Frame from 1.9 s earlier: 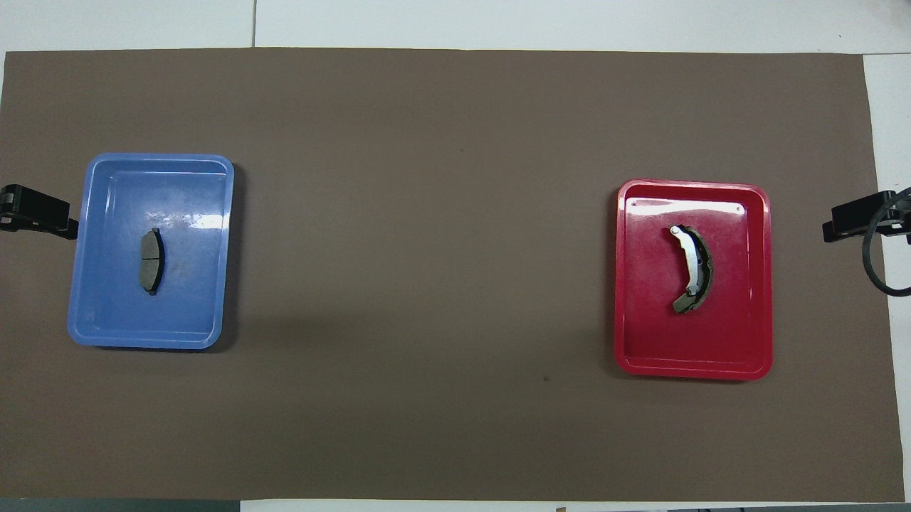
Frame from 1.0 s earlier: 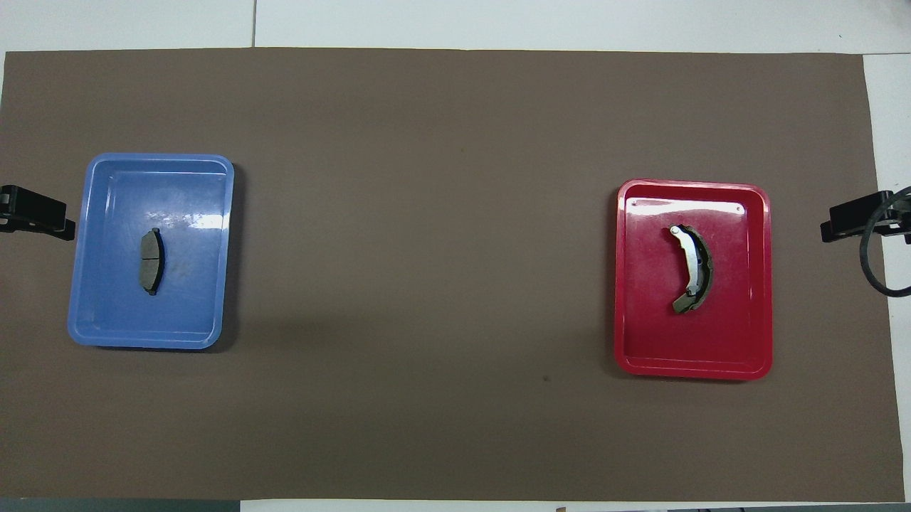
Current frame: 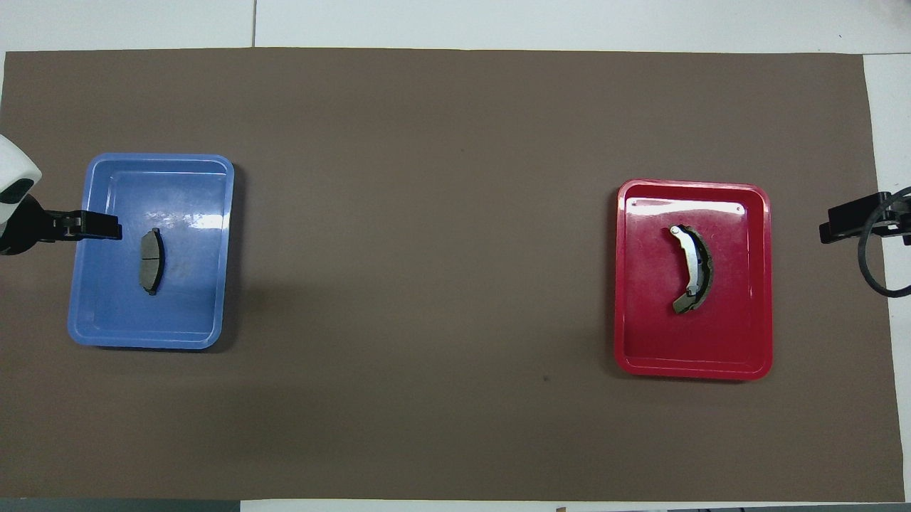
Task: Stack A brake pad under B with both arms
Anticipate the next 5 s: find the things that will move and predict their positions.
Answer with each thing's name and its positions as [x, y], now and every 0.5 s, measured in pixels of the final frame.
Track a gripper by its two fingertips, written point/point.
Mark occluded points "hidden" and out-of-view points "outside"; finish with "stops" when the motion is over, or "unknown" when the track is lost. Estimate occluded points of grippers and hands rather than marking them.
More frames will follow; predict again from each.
small dark brake pad: [152, 262] [152, 262] [152, 262] [149, 261] [149, 251] [243, 244] [352, 261] [378, 270] stops
robot's left gripper: [106, 227]/[42, 231] [151, 239]/[97, 241] [169, 253]/[123, 253] [158, 262]/[116, 263] [151, 256]/[130, 256] [236, 231]/[214, 231] [364, 260]/[342, 260] [393, 272]/[371, 272] [396, 260]/[346, 262] [297, 230]/[242, 237] [159, 219]/[94, 221]
robot's right gripper: [907, 234]/[829, 233] [904, 237]/[826, 236] [904, 237]/[826, 236] [904, 237]/[826, 236] [904, 237]/[826, 236] [905, 237]/[826, 236] [905, 237]/[826, 236] [903, 238]/[825, 237] [902, 238]/[824, 237] [824, 227]/[755, 230] [739, 250]/[685, 253]

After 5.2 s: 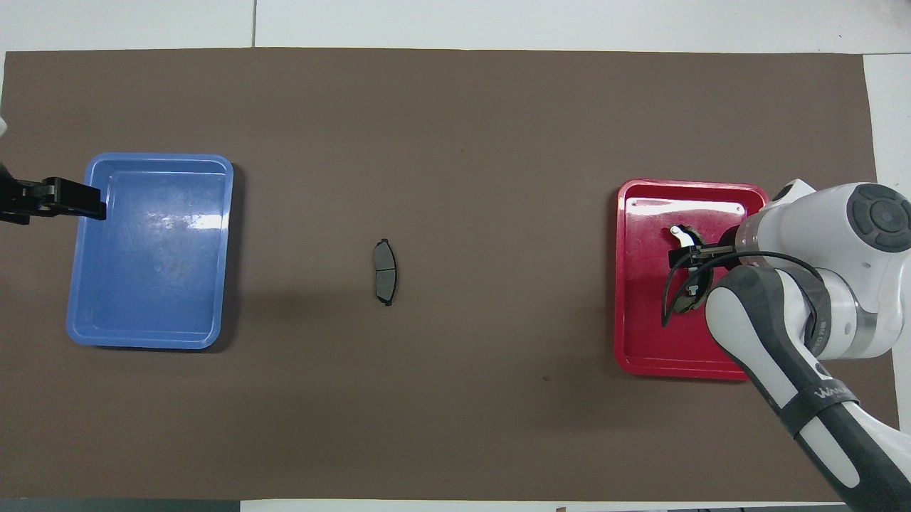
curved brake shoe with silver rib: [693, 269] [693, 269] [694, 268] [695, 263] [655, 248] [508, 240] hidden hidden hidden hidden hidden
robot's left gripper: [95, 209]/[22, 214] [48, 207]/outside [36, 219]/outside [48, 219]/outside [54, 217]/outside [47, 217]/outside stops
robot's right gripper: [728, 257]/[676, 260] [728, 258]/[679, 260] [720, 261]/[680, 263] [710, 262]/[687, 263] [674, 231]/[650, 235] [527, 235]/[501, 239] [408, 258]/[384, 259] [407, 261]/[384, 262] [412, 265]/[390, 266] [403, 275]/[381, 277] [409, 275]/[371, 279]

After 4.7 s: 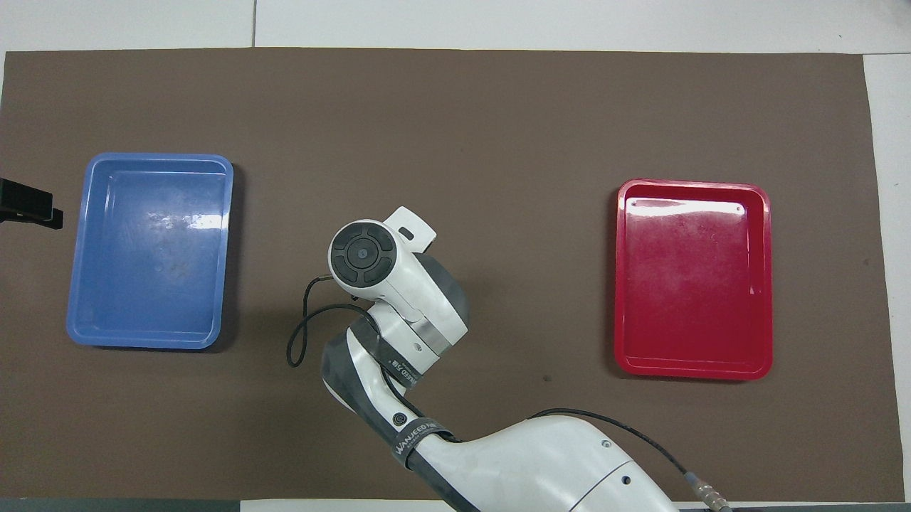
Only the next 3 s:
robot's right gripper: [402, 276]/[380, 278] [420, 263]/[369, 268] [559, 186]/[500, 178] [829, 197]/[757, 187] outside/[857, 228] outside/[868, 235] outside/[869, 234]

